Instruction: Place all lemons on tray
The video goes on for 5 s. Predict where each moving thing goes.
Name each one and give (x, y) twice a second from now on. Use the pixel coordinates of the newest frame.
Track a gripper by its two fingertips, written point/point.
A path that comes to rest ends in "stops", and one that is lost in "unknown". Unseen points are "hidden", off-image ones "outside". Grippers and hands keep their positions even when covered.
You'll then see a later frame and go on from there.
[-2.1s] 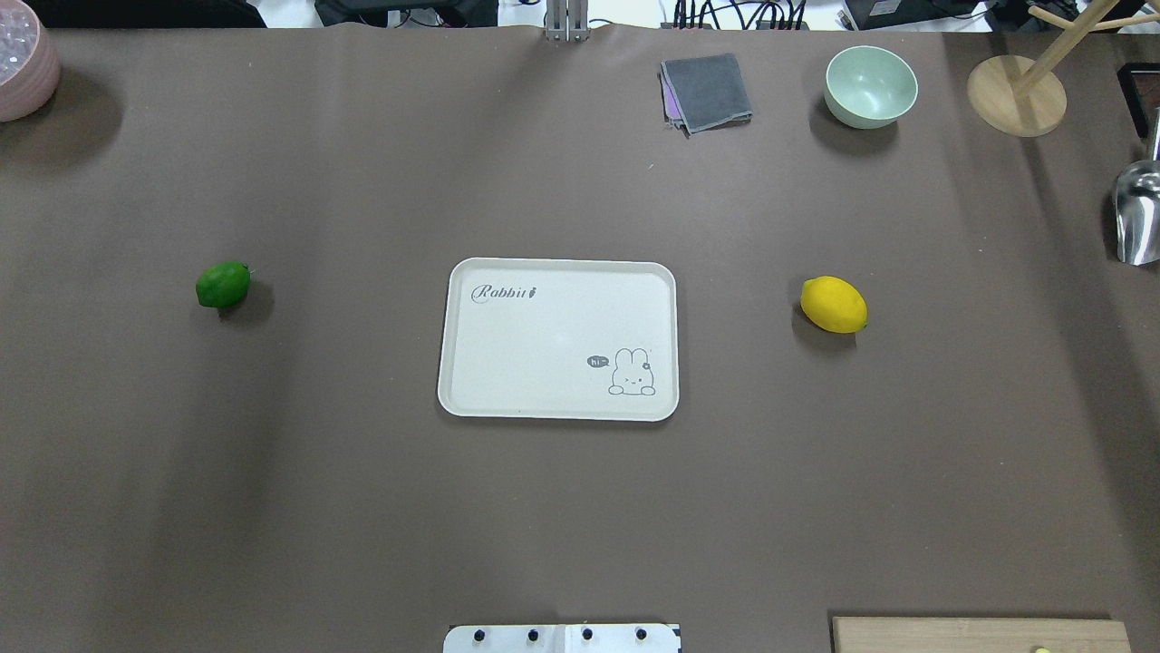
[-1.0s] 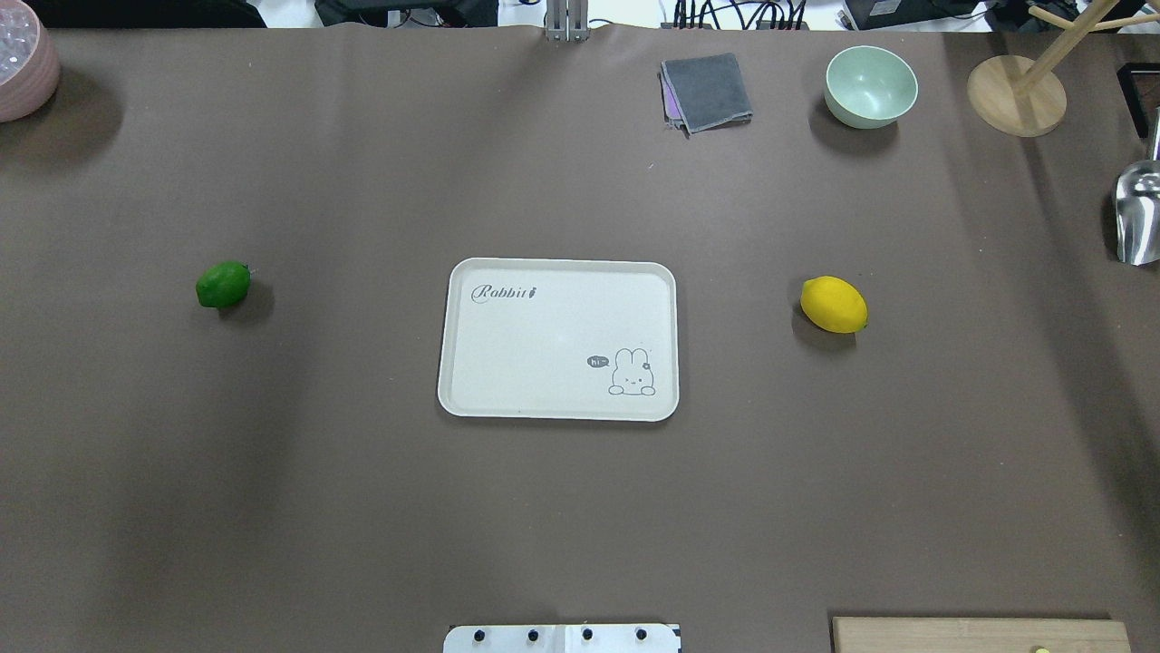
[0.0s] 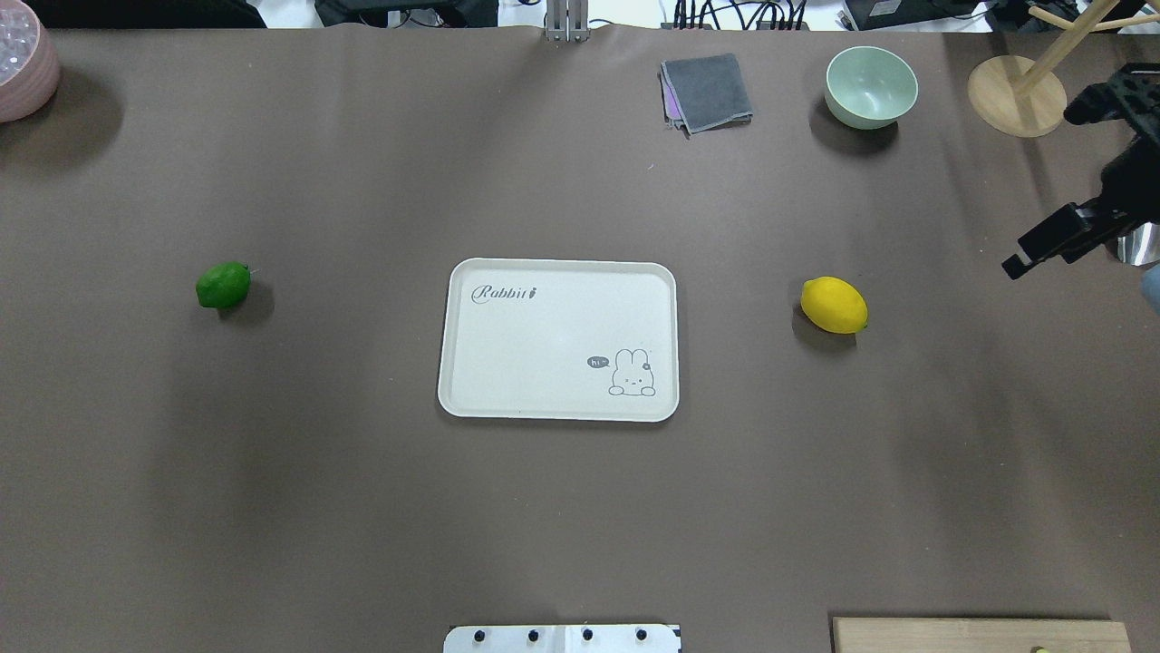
green lemon (lime): (223, 285) (223, 285) (223, 285) (223, 285) (223, 285) (223, 285) (225, 285) (230, 281) (179, 245) (133, 206) (130, 175)
yellow lemon: (834, 305) (834, 305) (834, 305) (834, 305) (834, 305) (834, 304) (832, 299) (778, 257) (713, 280) (657, 303) (639, 312)
robot's left gripper: outside (23, 201)/(102, 182) (129, 215)/(199, 197) (172, 242)/(237, 228) (186, 261)/(248, 249) (187, 277)/(247, 265) (204, 287)/(253, 274) (210, 283)/(255, 271) (177, 255)/(223, 241) (102, 207)/(155, 195) (102, 176)/(159, 164)
robot's right gripper: (1009, 273)/(1061, 257) (891, 279)/(942, 249) (834, 308)/(880, 267) (830, 308)/(872, 270) (821, 308)/(862, 272) (817, 320)/(855, 283) (815, 318)/(842, 292) (765, 278)/(793, 254) (688, 274)/(725, 258) (630, 315)/(668, 300) (616, 319)/(660, 300)

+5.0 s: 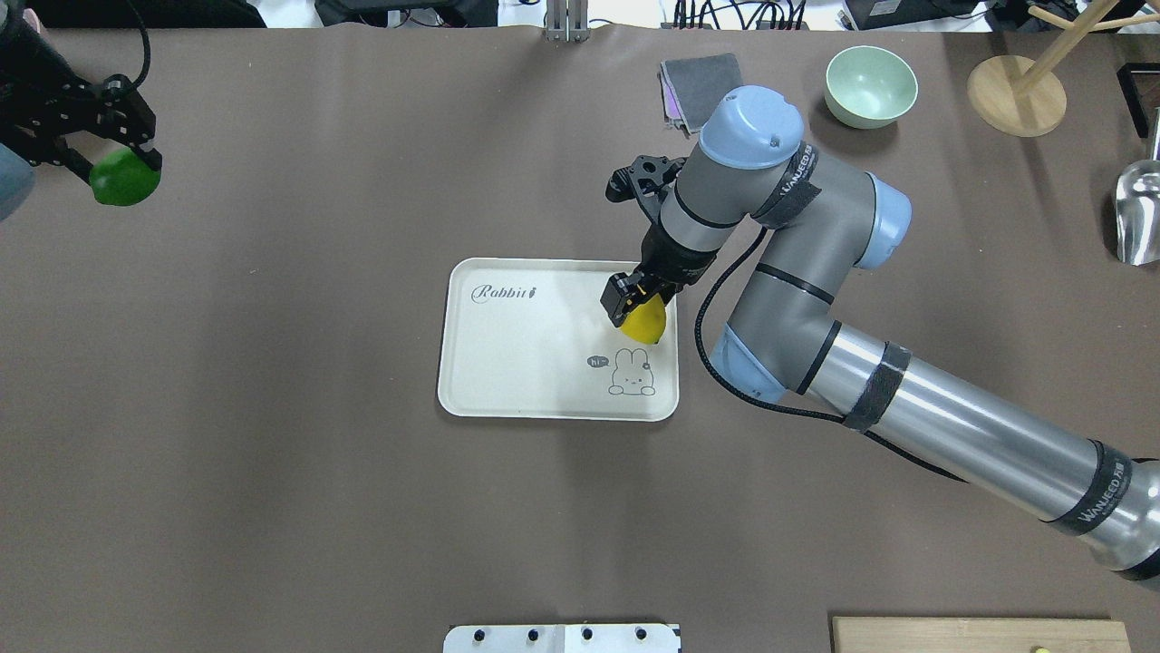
green lemon (lime): (123, 176) (190, 171) (300, 190) (406, 212) (460, 236) (497, 284) (514, 316) stops
robot's left gripper: (101, 179)/(157, 166) (157, 169)/(215, 155) (282, 196)/(337, 183) (393, 215)/(444, 205) (453, 249)/(501, 238) (480, 293)/(527, 282) (491, 317)/(536, 306) (491, 320)/(541, 308) (481, 314)/(545, 299) (373, 258)/(443, 247) (194, 242)/(269, 239)
robot's right gripper: (617, 320)/(658, 302) (645, 260)/(699, 242) (736, 228)/(786, 211) (847, 275)/(892, 252) (949, 264)/(999, 245) (1044, 242)/(1110, 235) (1153, 229)/outside outside outside outside outside

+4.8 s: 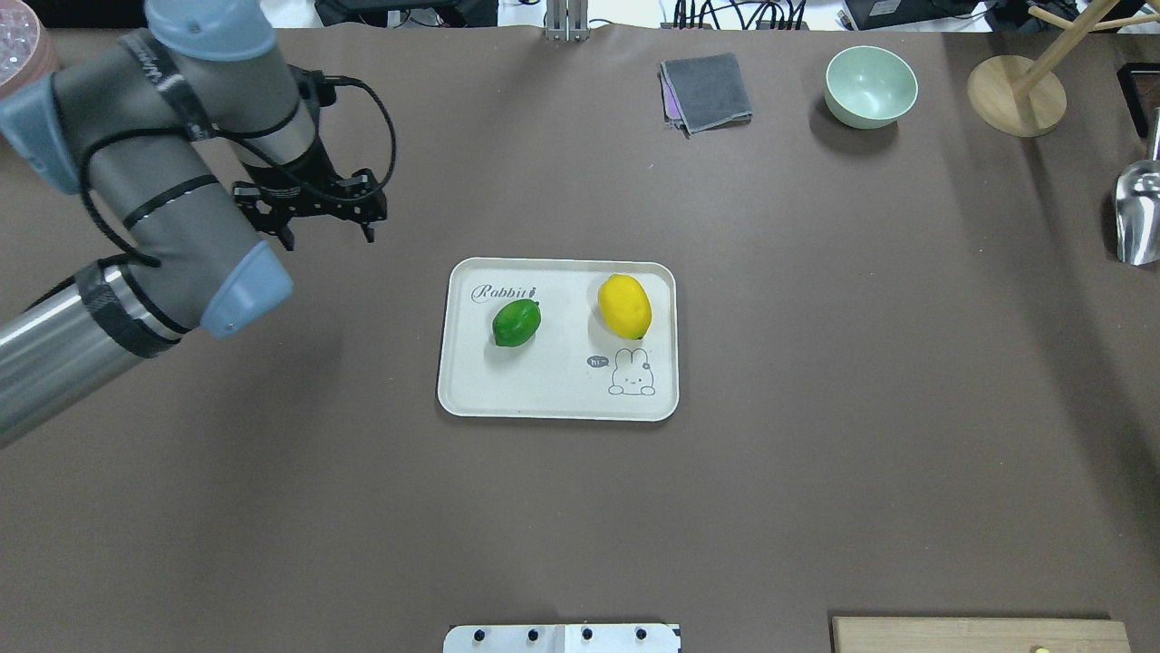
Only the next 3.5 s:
robot's left gripper: (258, 243)/(332, 237) (69, 240)/(146, 240) outside outside outside outside stops

